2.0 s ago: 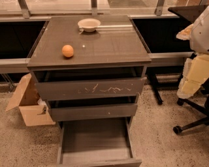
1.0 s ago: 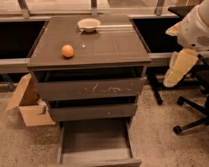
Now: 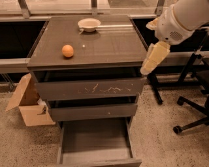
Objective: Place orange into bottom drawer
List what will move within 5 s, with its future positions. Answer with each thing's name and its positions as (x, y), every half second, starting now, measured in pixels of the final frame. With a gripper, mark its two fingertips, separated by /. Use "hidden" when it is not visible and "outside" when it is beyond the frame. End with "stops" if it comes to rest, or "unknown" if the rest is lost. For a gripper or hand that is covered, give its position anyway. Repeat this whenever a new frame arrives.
robot gripper: (147, 26)/(143, 72) (131, 21)/(126, 64) (115, 20)/(109, 59) (104, 23)/(98, 59) (100, 24)/(94, 59) (90, 26)/(85, 58) (81, 30)/(75, 58) (77, 33)/(71, 59) (73, 36)/(68, 57) (70, 40)/(66, 55) (68, 42)/(65, 52)

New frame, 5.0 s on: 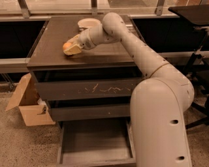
orange: (69, 48) (68, 44) (68, 44) (68, 47) (70, 61) (73, 75) (77, 81) (85, 97) (95, 112) (97, 114) (104, 121)
robot gripper: (68, 42)/(65, 52) (67, 38)/(65, 49) (66, 37)/(65, 49) (66, 40)/(65, 52) (67, 54)/(68, 67) (70, 68)/(72, 82) (74, 73)/(75, 87) (82, 89)/(84, 103) (92, 105)/(93, 118) (94, 107)/(95, 120) (102, 114)/(103, 127)

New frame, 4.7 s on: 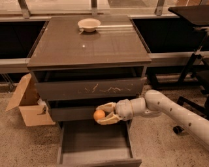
orange: (99, 116) (107, 124) (110, 128) (111, 131) (112, 133) (112, 137) (113, 140) (113, 143) (114, 143) (113, 145) (112, 151)
robot gripper: (97, 109)/(98, 122) (105, 117)/(106, 129) (108, 122)/(109, 134) (108, 125)/(110, 136) (109, 128)/(111, 138) (110, 131)/(112, 141) (111, 135)/(112, 144) (112, 138)/(113, 147) (112, 139)/(113, 147) (113, 138)/(114, 148) (114, 135)/(116, 150)

